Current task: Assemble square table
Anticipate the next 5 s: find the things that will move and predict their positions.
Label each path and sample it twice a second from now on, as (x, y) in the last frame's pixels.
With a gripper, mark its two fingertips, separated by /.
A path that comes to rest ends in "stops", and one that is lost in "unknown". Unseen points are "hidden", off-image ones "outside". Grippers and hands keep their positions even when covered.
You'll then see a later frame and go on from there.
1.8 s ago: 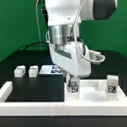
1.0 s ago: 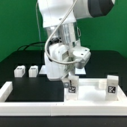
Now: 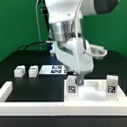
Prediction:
white square tabletop: (92, 94) (92, 94) (92, 94) (92, 94) (92, 94) (92, 94) (92, 94) (92, 94) (91, 94) (90, 94) (86, 92)
white table leg with tags: (112, 89) (112, 89) (112, 89) (112, 89) (112, 89) (112, 89) (112, 89) (112, 89) (111, 89) (110, 89) (107, 85)
gripper: (71, 78)/(79, 84) (70, 73)/(82, 78) (70, 74)/(82, 78) (66, 70)/(83, 71) (59, 72)/(80, 71) (52, 76)/(73, 74) (54, 84)/(74, 83) (54, 93)/(73, 93) (62, 93)/(65, 93) (63, 93)/(65, 93) (62, 92)/(64, 92)

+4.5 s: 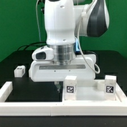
white square tabletop: (90, 94) (86, 92) (82, 90) (79, 88) (70, 87) (69, 87) (77, 87) (71, 88) (70, 89) (68, 90) (73, 92)
white table leg with tags: (71, 90) (73, 88) (76, 86) (78, 84) (77, 82) (85, 81) (93, 79) (91, 76) (91, 75) (90, 74) (90, 76)
white table leg with tags: (110, 89) (107, 85) (104, 81) (102, 77) (91, 73) (89, 71) (84, 71) (75, 70) (70, 71) (61, 72) (59, 74)
gripper: (63, 93)/(65, 93) (62, 92)/(64, 92) (53, 91)/(55, 91) (58, 92)/(59, 92) (55, 92)/(56, 92) (63, 94)/(63, 93) (75, 95)/(75, 94) (76, 95)/(75, 95) (92, 95)/(90, 94) (91, 95)/(89, 94) (101, 93)/(99, 93)

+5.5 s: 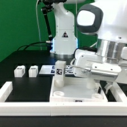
white square tabletop: (78, 92) (84, 92) (86, 92) (85, 94) (84, 94) (84, 94) stops
white table leg with tags: (92, 76) (98, 77) (100, 77) (98, 77) (98, 77) stops
white table leg with tags: (60, 74) (66, 73) (68, 74) (66, 77) stops
gripper: (100, 94)/(99, 94) (109, 95)/(107, 94) (110, 95)/(108, 94) (110, 96)/(97, 93) (109, 97)/(89, 92) (109, 96)/(89, 91) (97, 72)/(76, 65) (69, 68)/(52, 59) (67, 68)/(55, 60) (55, 65)/(54, 58) (53, 65)/(58, 59)

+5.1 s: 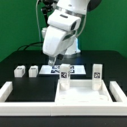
white table leg with tags: (33, 71) (33, 71) (33, 71) (33, 71) (33, 71) (33, 71) (33, 71) (34, 71) (36, 71) (36, 71) (35, 54)
gripper: (52, 65)/(59, 60) (33, 61)/(46, 57) (20, 61)/(37, 59) (21, 64)/(38, 63) (26, 67)/(42, 65) (26, 69)/(41, 68) (26, 70)/(41, 68) (27, 72)/(42, 70) (32, 71)/(38, 71) (32, 71)/(39, 71) (31, 55)/(38, 54)

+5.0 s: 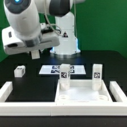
white table leg with tags: (35, 54) (33, 52) (33, 52) (42, 54) (53, 55) (56, 58) (86, 65) (94, 67) (103, 74) (102, 80) (104, 84)
gripper: (31, 55)/(38, 54) (30, 54)/(37, 53) (28, 50)/(36, 49) (35, 51)/(44, 51) (53, 52)/(63, 52) (45, 52)/(55, 53) (88, 61)/(98, 60) (87, 62)/(98, 61) (98, 71)/(109, 70) (97, 75)/(107, 74) (98, 79)/(109, 78)

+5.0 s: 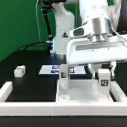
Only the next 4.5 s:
white table leg with tags: (104, 84) (103, 87) (103, 87) (103, 88) (103, 88) (103, 88) (103, 88) (103, 88) (103, 88) (102, 87)
gripper: (98, 79)/(109, 78) (98, 83)/(108, 82) (94, 83)/(112, 82) (92, 83)/(114, 82) (92, 82)/(115, 80) (97, 78)/(120, 74) (92, 78)/(114, 74) (87, 82)/(111, 80) (91, 84)/(110, 82) (96, 83)/(106, 83)

